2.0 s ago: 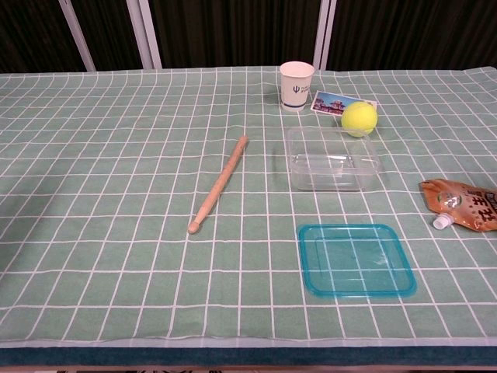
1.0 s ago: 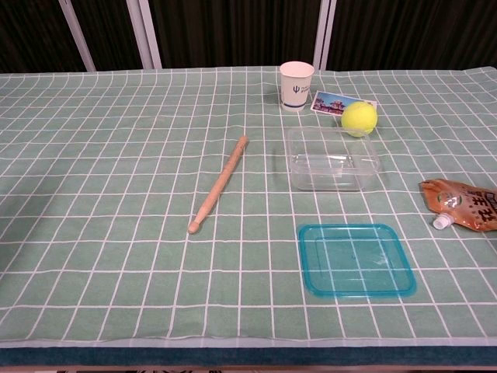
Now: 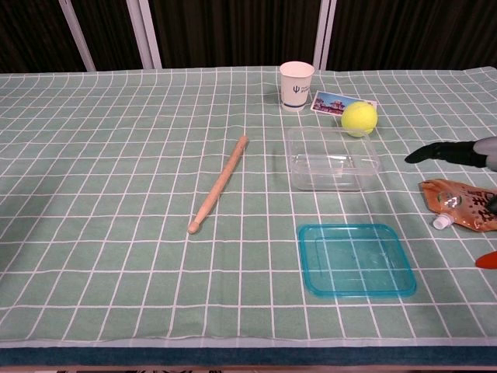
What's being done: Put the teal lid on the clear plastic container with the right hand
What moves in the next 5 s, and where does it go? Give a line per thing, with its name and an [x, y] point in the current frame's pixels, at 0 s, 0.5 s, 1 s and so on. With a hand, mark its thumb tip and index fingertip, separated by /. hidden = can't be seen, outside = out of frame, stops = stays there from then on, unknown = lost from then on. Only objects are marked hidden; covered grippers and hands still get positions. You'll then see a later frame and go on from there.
silver robot hand with orange thumb tip: [477, 263]/[406, 160] [394, 287]/[342, 184] [370, 285]/[329, 188] [368, 291]/[328, 196] [365, 298]/[326, 204] [365, 301]/[327, 208] [365, 300]/[328, 208] [362, 302]/[339, 218] [360, 301]/[339, 221] stops

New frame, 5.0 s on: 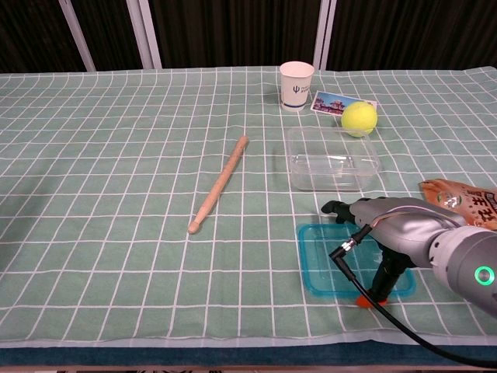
teal plastic lid: [356, 260] [355, 259] [352, 257] [347, 256] [352, 246] [386, 205] [406, 147] [376, 105] [348, 114] [332, 121] [325, 132]
silver robot hand with orange thumb tip: [357, 302]/[338, 222] [356, 301]/[338, 222] [351, 299]/[336, 221] [348, 298]/[330, 218] [354, 290]/[335, 208] [389, 249]/[367, 167] [411, 185]/[385, 113] [376, 134]/[360, 79] [346, 143]/[335, 91] [331, 150]/[320, 96] [324, 162]/[313, 106]

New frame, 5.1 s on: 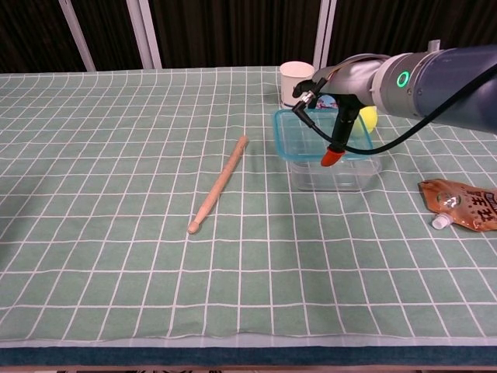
teal plastic lid: [323, 134] [326, 139] [328, 142] [330, 142] [329, 141] [331, 141] [329, 143] [330, 144] [328, 145] [329, 146] [332, 147]
silver robot hand with orange thumb tip: [323, 164]/[311, 108] [325, 169]/[315, 114] [327, 172]/[317, 117] [329, 172]/[319, 118] [328, 171]/[318, 117] [330, 171]/[320, 117] [328, 174]/[318, 119] [328, 175]/[319, 120] [327, 175]/[317, 120] [327, 175]/[318, 121] [332, 176]/[322, 123]

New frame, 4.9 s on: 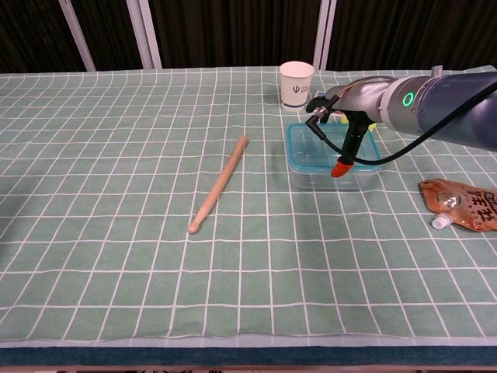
silver robot hand with orange thumb tip: [332, 176]/[322, 123] [331, 177]/[322, 124] [331, 177]/[321, 124] [332, 174]/[320, 122] [344, 157]/[333, 116] [363, 129]/[362, 110] [368, 134]/[372, 126] [357, 142]/[362, 135] [347, 143]/[353, 137] [347, 145]/[353, 139] [346, 157]/[352, 152]

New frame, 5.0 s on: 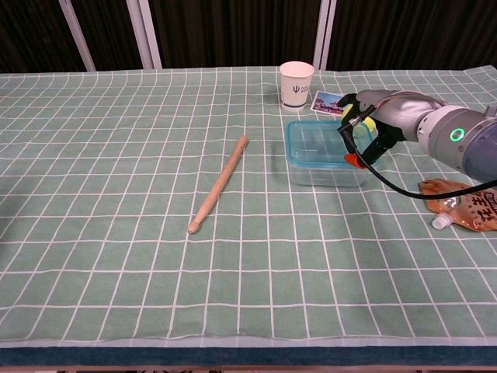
silver robot hand with orange thumb tip: [346, 157]/[352, 152] [349, 160]/[355, 155] [346, 143]/[353, 138] [349, 107]/[356, 102] [346, 109]/[352, 104] [341, 119]/[347, 114] [343, 127]/[349, 122] [343, 128]/[349, 124] [335, 108]/[341, 104] [315, 106]/[321, 101] [297, 116]/[303, 111]

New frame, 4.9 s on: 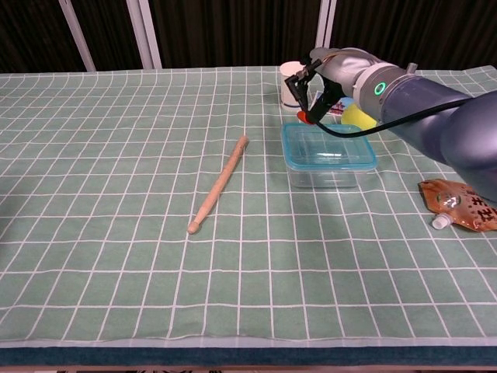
silver robot hand with orange thumb tip: [298, 115]/[304, 110] [293, 121]/[298, 117] [289, 125]/[294, 121] [286, 128]/[291, 124] [285, 130]/[290, 126] [286, 130]/[292, 126] [290, 131]/[295, 127] [292, 136]/[297, 131] [291, 136]/[297, 131] [294, 134]/[299, 130] [297, 134]/[302, 128]

